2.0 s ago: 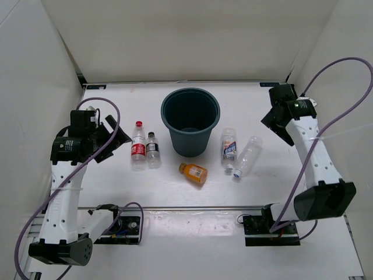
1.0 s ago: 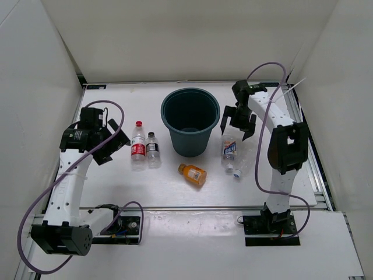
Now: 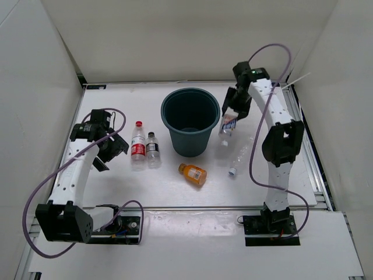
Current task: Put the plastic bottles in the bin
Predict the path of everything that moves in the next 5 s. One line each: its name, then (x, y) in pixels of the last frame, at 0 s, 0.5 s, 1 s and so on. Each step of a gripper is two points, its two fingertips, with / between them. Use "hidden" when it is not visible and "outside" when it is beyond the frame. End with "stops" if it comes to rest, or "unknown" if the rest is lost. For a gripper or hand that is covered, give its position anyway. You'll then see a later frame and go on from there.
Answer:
clear bottle with blue and orange label: (228, 124) (239, 101) (196, 107) (189, 119) (187, 123) stops
clear unlabelled bottle: (242, 155) (233, 149) (224, 145) (224, 145) (228, 148) (230, 144) (237, 110) (201, 95) (202, 116) stops
bottle with red cap and red label: (138, 146) (138, 146) (138, 146) (138, 146) (138, 146) (138, 146) (138, 146) (138, 146) (137, 146) (135, 146) (134, 96)
robot's left gripper: (108, 168)/(125, 153) (113, 162)/(129, 149) (116, 155)/(132, 142) (116, 157)/(132, 144) (119, 155)/(135, 143) (120, 156)/(137, 144) (123, 155)/(139, 143) (128, 152)/(144, 141) (129, 150)/(146, 141) (130, 150)/(139, 146) (124, 90)/(135, 83)
robot's right gripper: (224, 116)/(236, 121) (236, 87)/(250, 93) (189, 91)/(211, 92) (258, 88)/(275, 103) (226, 128)/(241, 140) (227, 141)/(237, 148) (254, 76)/(265, 86) (191, 79)/(210, 82) (221, 75)/(246, 78) (223, 90)/(249, 91) (224, 94)/(249, 96)

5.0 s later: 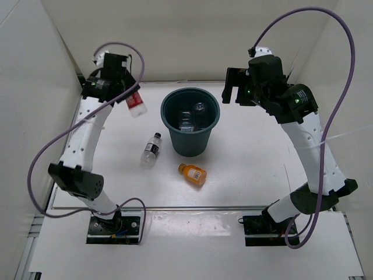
bottle with red cap and red label: (132, 96) (188, 93) (182, 114) stops
small bottle with black cap and black label: (151, 150) (147, 149) (141, 148) (137, 144) (135, 139) (134, 132) hidden (198, 116) stops
robot's left gripper: (125, 95)/(135, 88) (180, 93)/(199, 90) (135, 90)/(158, 83) (126, 146)/(144, 140) (129, 146)/(144, 142) (127, 144)/(141, 138) (166, 100)/(182, 97) (180, 93)/(203, 92) (117, 131)/(138, 120) (105, 153)/(125, 141) (106, 157)/(126, 146)
robot's right gripper: (224, 94)/(249, 95) (229, 100)/(254, 102) (236, 109)/(261, 113) (233, 110)/(257, 113) (234, 112)/(259, 114) (231, 113)/(255, 116) (227, 118)/(250, 122) (229, 130)/(251, 135) (215, 168)/(232, 160) (194, 175)/(208, 162) (191, 183)/(201, 172)

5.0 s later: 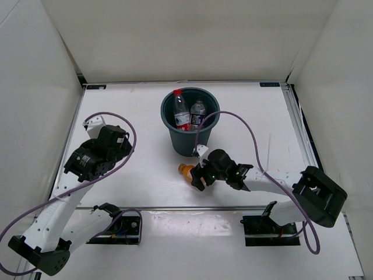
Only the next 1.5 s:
small bottle with black cap and black label: (198, 116) (198, 116) hidden (206, 120)
orange juice bottle: (193, 174) (199, 147) (187, 122) (190, 124)
robot's right gripper: (191, 183)/(201, 172) (200, 177)/(209, 166) (181, 125)/(195, 116) (199, 106)/(222, 101)

